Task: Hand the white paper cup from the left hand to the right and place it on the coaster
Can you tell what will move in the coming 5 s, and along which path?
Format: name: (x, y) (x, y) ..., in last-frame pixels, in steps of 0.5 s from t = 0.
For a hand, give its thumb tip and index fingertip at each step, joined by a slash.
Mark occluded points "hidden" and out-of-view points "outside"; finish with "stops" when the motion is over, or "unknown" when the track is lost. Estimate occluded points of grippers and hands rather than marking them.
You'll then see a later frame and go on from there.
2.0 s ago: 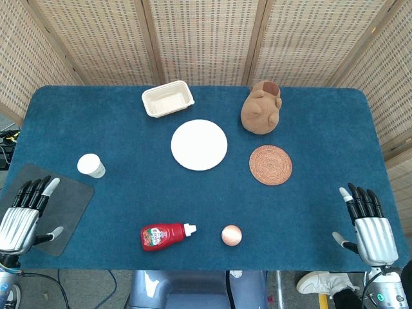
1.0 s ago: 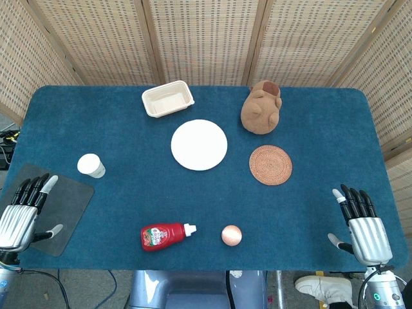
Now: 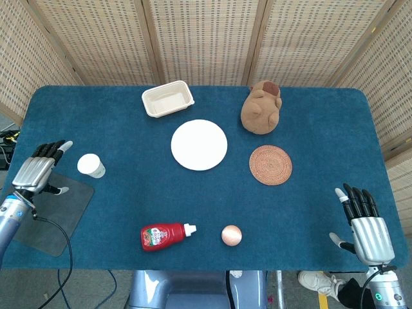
white paper cup: (91, 166) (91, 166) (91, 166) (92, 168) (95, 166) (136, 167) (178, 180) (198, 186) stops
left robot hand: (68, 189)/(71, 142) (80, 178)/(88, 136) (89, 183)/(97, 148) (90, 180)/(96, 154) (92, 176)/(98, 153) (131, 177)/(142, 154) (171, 191)/(186, 168) (190, 197)/(208, 170) (187, 200)/(210, 160) (144, 187)/(158, 141) (65, 223)/(67, 174)
right robot hand: (330, 234)/(337, 190) (333, 234)/(340, 189) (335, 233)/(343, 188) (335, 233)/(344, 188) (336, 233)/(346, 188) (341, 232)/(354, 187) (343, 232)/(358, 186) (345, 231)/(361, 186) (346, 231)/(361, 185) (344, 231)/(359, 185) (328, 228)/(335, 183)

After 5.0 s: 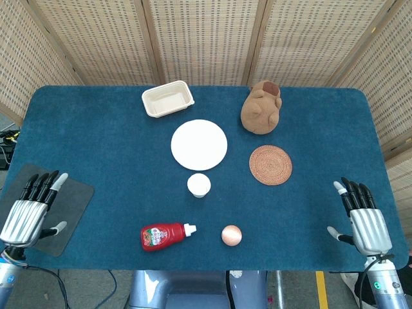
white paper cup: (199, 185) (199, 185) (199, 185) (199, 185) (199, 185) (200, 188) (207, 182) (249, 168) (271, 162) (273, 158) (274, 157)
left robot hand: (65, 223)/(67, 174) (58, 233)/(57, 185) (59, 236)/(59, 188) (62, 237)/(64, 189) (65, 237)/(67, 189) (68, 237)/(71, 189) (69, 238)/(72, 189) (70, 238)/(75, 190) (72, 240)/(78, 192) (73, 240)/(80, 192) (74, 241)/(81, 194)
right robot hand: (328, 228)/(335, 183) (267, 211)/(255, 168) (223, 211)/(204, 175) (208, 204)/(190, 171) (207, 200)/(191, 171) (209, 199)/(196, 174) (216, 191)/(205, 168) (257, 179)/(249, 154) (277, 173)/(272, 147) (277, 170)/(273, 143) (289, 173)/(287, 135)

